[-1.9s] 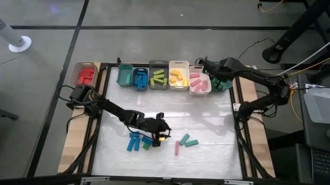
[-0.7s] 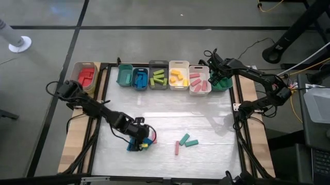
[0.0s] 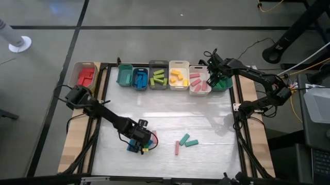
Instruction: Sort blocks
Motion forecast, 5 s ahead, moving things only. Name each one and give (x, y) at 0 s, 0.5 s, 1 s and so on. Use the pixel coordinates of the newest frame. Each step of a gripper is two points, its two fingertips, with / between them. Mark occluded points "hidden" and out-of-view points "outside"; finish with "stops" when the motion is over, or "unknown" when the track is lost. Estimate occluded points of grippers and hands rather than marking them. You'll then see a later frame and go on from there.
teal bin: (125, 75) (121, 74) (121, 74) (121, 74) (121, 74) (121, 74) (121, 74) (121, 74) (121, 74) (121, 80) (120, 87)
white bin with pink blocks: (200, 80) (193, 85) (194, 84) (194, 84) (195, 82) (195, 79) (196, 76) (196, 76) (196, 76) (198, 76) (200, 76)
blue block: (147, 141) (153, 137) (155, 117) (158, 97) (153, 89) (147, 84) (140, 79) (138, 76) (138, 74) (139, 73) (141, 72)
robot's left gripper: (146, 136)/(144, 141) (151, 134)/(150, 137) (156, 117)/(156, 120) (156, 98)/(157, 102) (151, 83)/(153, 86) (145, 74)/(147, 76) (128, 78)/(131, 80) (130, 77)/(134, 80) (117, 76)/(122, 79) (127, 78)/(132, 81) (126, 78)/(131, 81)
robot's right gripper: (214, 79)/(218, 75) (203, 88)/(206, 84) (205, 83)/(207, 79) (193, 97)/(195, 92) (185, 105)/(186, 100) (189, 92)/(191, 88) (182, 102)/(183, 97) (173, 101)/(174, 96) (173, 98)/(175, 93) (176, 90)/(178, 85) (178, 88)/(180, 83)

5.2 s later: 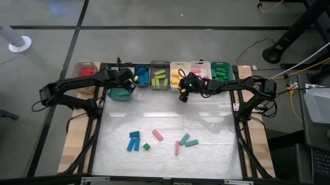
teal bin: (120, 90) (121, 90) (126, 77) (127, 73) stops
white bin with yellow blocks: (180, 77) (180, 77) (180, 77) (181, 77) (180, 83) (181, 97) (181, 97) (180, 85) (180, 75) stops
robot's left gripper: (123, 79)/(128, 82) (117, 90)/(123, 91) (127, 76)/(133, 79) (129, 71)/(135, 74) (140, 92)/(143, 95) (150, 103)/(152, 108) (150, 104)/(151, 109) (150, 104)/(151, 109) (150, 104)/(151, 109) (150, 105)/(151, 110) (150, 107)/(151, 113)
robot's right gripper: (178, 88)/(180, 84) (177, 90)/(179, 86) (177, 90)/(179, 86) (177, 90)/(179, 86) (176, 101)/(177, 96) (178, 109)/(179, 103) (179, 126)/(178, 120) (180, 106)/(180, 101) (180, 93)/(181, 88) (186, 119)/(185, 113) (188, 137)/(186, 132)

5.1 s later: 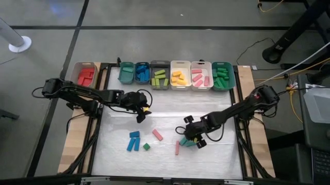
teal block: (184, 139) (183, 140) (181, 140) (180, 141) (180, 141) (178, 139) (175, 137) (175, 137) (175, 136) (173, 135) (166, 126)
robot's right gripper: (188, 138)/(186, 133) (187, 139)/(185, 134) (185, 139)/(183, 135) (185, 139)/(183, 135) (183, 141)/(180, 135) (181, 140)/(180, 137) (178, 132)/(178, 132) (178, 135)/(177, 131) (179, 138)/(176, 131) (178, 137)/(176, 134) (168, 127)/(167, 122)

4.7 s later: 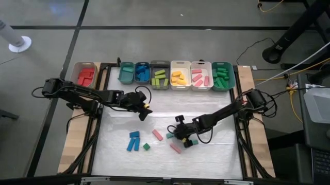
teal block: (172, 135) (160, 119) (157, 115) (155, 113) (154, 112) (151, 101) (142, 76) (126, 69) stops
robot's left gripper: (149, 107)/(152, 111) (152, 108)/(154, 111) (152, 112)/(154, 115) (152, 111)/(154, 115) (153, 113)/(154, 114) (149, 102)/(150, 103) (142, 77)/(143, 78) (120, 75)/(122, 75) (123, 75)/(126, 76) stops
robot's right gripper: (175, 135)/(174, 131) (163, 120)/(163, 116) (161, 115)/(161, 112) (158, 115)/(158, 111) (157, 114)/(157, 110) (160, 113)/(160, 109) (177, 120)/(176, 116) (187, 126)/(186, 122) (188, 131)/(187, 127) (191, 142)/(191, 138) (192, 147)/(191, 143)

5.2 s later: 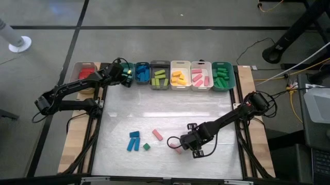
teal block: hidden hidden hidden hidden (154, 107) (153, 107) (153, 107) (152, 106) (147, 93) (143, 81) (132, 76)
robot's left gripper: (123, 77)/(126, 78) (123, 78)/(126, 79) (138, 89)/(140, 89) (144, 103)/(146, 104) (147, 101)/(149, 102) (149, 101)/(151, 103) (149, 105)/(150, 107) (149, 105)/(150, 107) (149, 104)/(150, 105) (142, 84)/(143, 85) (127, 73)/(128, 73)
robot's right gripper: (192, 147)/(191, 142) (191, 146)/(190, 139) (188, 141)/(188, 138) (171, 124)/(171, 120) (155, 110)/(155, 106) (152, 109)/(152, 105) (151, 108)/(152, 104) (150, 108)/(150, 104) (150, 108)/(151, 103) (156, 116)/(157, 109) (164, 127)/(164, 120)

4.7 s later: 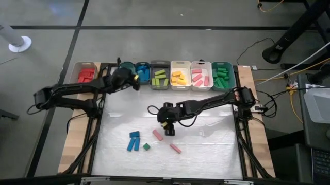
teal block: (138, 75) (127, 77) hidden hidden (126, 79) stops
robot's left gripper: (136, 75)/(137, 76) (123, 74)/(124, 75) (123, 75)/(127, 77) (145, 90)/(146, 93) (151, 114)/(151, 118) (155, 122)/(154, 126) (157, 122)/(156, 127) (156, 128)/(154, 133) stops
robot's right gripper: (161, 124)/(161, 118) (163, 127)/(164, 121) (163, 127)/(164, 121) (170, 133)/(171, 126) (174, 146)/(175, 139) (174, 148)/(175, 141) (174, 148)/(176, 142) (175, 143)/(175, 141) (181, 116)/(181, 114) (186, 108)/(187, 107) (183, 119)/(185, 115)

